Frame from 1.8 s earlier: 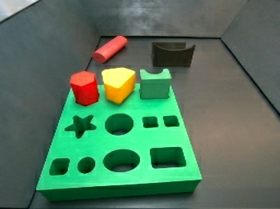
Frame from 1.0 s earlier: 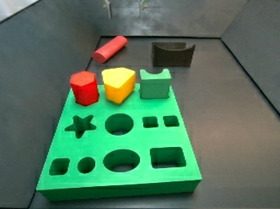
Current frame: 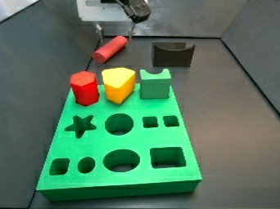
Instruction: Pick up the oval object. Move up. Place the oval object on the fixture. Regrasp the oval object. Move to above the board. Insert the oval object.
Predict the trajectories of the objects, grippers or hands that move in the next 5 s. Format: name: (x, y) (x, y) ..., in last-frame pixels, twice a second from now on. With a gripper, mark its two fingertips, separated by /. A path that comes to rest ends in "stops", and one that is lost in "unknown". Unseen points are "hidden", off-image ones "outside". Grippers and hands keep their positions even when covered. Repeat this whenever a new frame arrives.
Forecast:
red oval peg: (110, 49) (110, 49) (111, 49) (110, 49) (110, 49) (109, 46) (108, 41) (107, 36) (106, 26) (104, 11) (102, 2)
gripper: (130, 42)/(106, 42) (125, 51)/(102, 50) (121, 59)/(98, 56) (119, 60)/(97, 56) (113, 59)/(103, 57) (112, 57)/(102, 56) (111, 56)/(102, 54) (110, 45)/(100, 43) (110, 34)/(99, 33) (108, 19)/(97, 18) (106, 3)/(94, 2)

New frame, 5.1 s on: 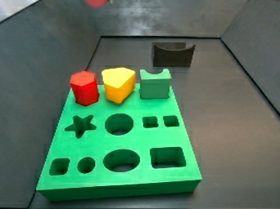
red oval peg: (101, 0) (112, 1) (125, 3) (138, 3) (152, 2) (163, 6) (171, 9) (173, 20) (174, 34) (174, 37) (174, 41)
gripper: (108, 3)/(96, 2) (121, 7)/(107, 8) (134, 11)/(120, 12) (149, 13)/(135, 14) (162, 9)/(147, 11) (174, 9)/(159, 10) (183, 9)/(169, 9) (187, 12)/(172, 12) (184, 36)/(170, 36) (188, 49)/(163, 49) (194, 33)/(164, 32)

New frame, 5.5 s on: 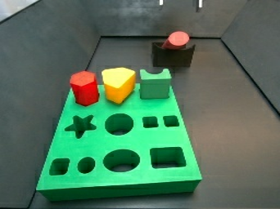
gripper: (198, 11)/(165, 9) (182, 12)/(149, 10) (162, 14)/(129, 12) (150, 44)/(121, 39) (148, 49)/(125, 39) (145, 51)/(130, 36) (142, 52)/(136, 32) (139, 52)/(139, 30) (150, 52)/(151, 29) (161, 52)/(161, 30) (169, 52)/(168, 30)

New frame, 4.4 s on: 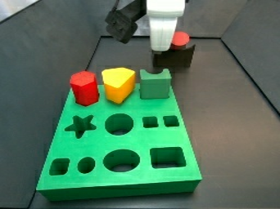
red oval peg: (175, 44) (175, 44) (175, 44) (175, 44) (175, 44) (175, 44) (175, 44) (175, 44) (175, 44) (175, 44) (175, 37)
gripper: (159, 52)/(159, 30) (167, 53)/(167, 30) (173, 53)/(172, 30) (179, 53)/(178, 30) stops

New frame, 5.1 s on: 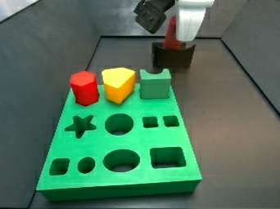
red oval peg: (175, 35) (174, 21) (173, 2) (173, 1) hidden (141, 0) (124, 0) (119, 0) (124, 0) (130, 1) (136, 15)
gripper: (178, 41)/(178, 28) (178, 22)/(177, 11) outside outside outside outside outside outside outside outside outside

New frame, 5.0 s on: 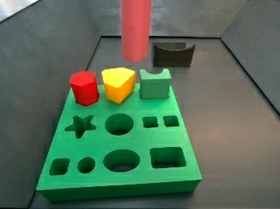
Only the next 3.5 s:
red oval peg: (136, 15) (136, 34) (130, 51) (127, 75) (124, 94) (120, 112) (119, 123) (124, 133)
gripper: outside outside (151, 19)/(123, 11) (141, 61)/(124, 47) (130, 97)/(126, 78) (125, 117)/(123, 95) (118, 124)/(121, 101) (120, 138)/(127, 115)

